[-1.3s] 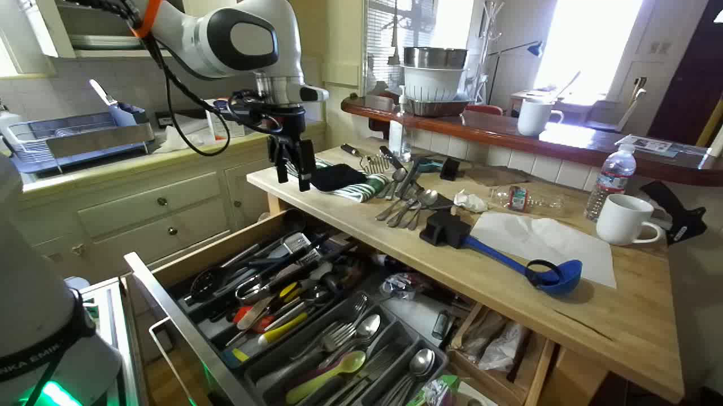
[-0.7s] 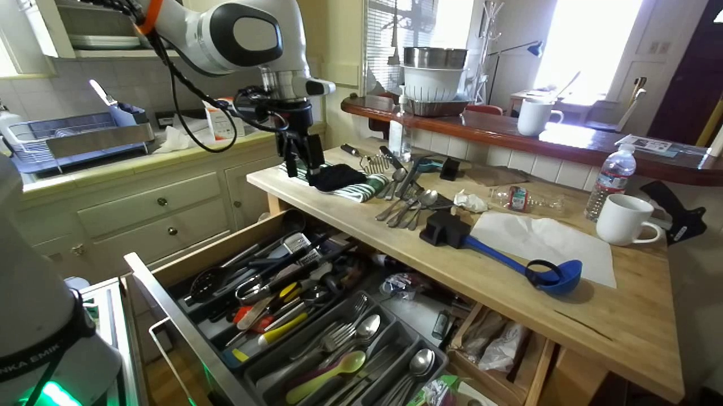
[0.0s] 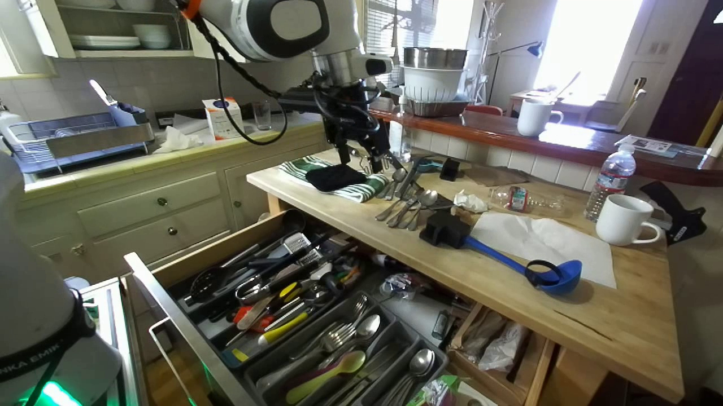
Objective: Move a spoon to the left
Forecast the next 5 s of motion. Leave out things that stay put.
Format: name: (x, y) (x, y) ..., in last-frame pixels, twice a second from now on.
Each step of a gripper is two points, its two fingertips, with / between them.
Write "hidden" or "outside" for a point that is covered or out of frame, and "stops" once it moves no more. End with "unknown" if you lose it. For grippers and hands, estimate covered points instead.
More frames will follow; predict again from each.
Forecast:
gripper: (376, 171)/(347, 164) (404, 168)/(370, 162) (406, 182)/(376, 172) (409, 182)/(380, 171) (424, 190)/(394, 178) (431, 197)/(408, 188) (432, 204)/(414, 197) (426, 208)/(416, 204) (424, 209)/(416, 206) stops

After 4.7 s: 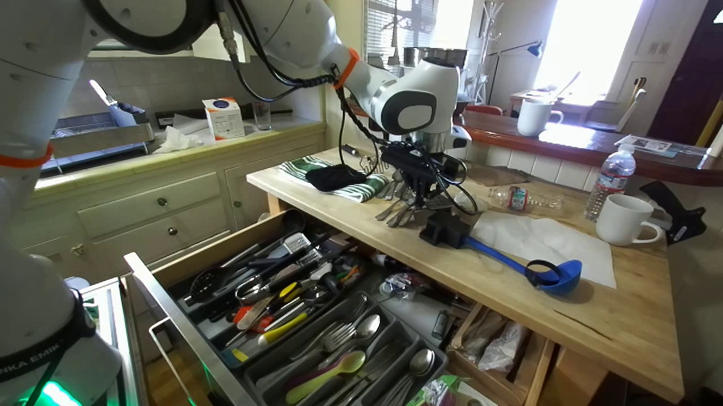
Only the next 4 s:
silver metal spoon: (420, 208) (417, 203) (408, 200) (390, 196) (374, 193) (378, 194) (381, 196) stops
gripper: (421, 206)/(419, 205) (422, 203)/(419, 202) (411, 200)/(409, 199) (391, 197)/(388, 197) (375, 195)/(373, 194) (380, 193)/(377, 193) (383, 197)/(380, 197) (385, 198)/(375, 196) (386, 189)/(361, 179)

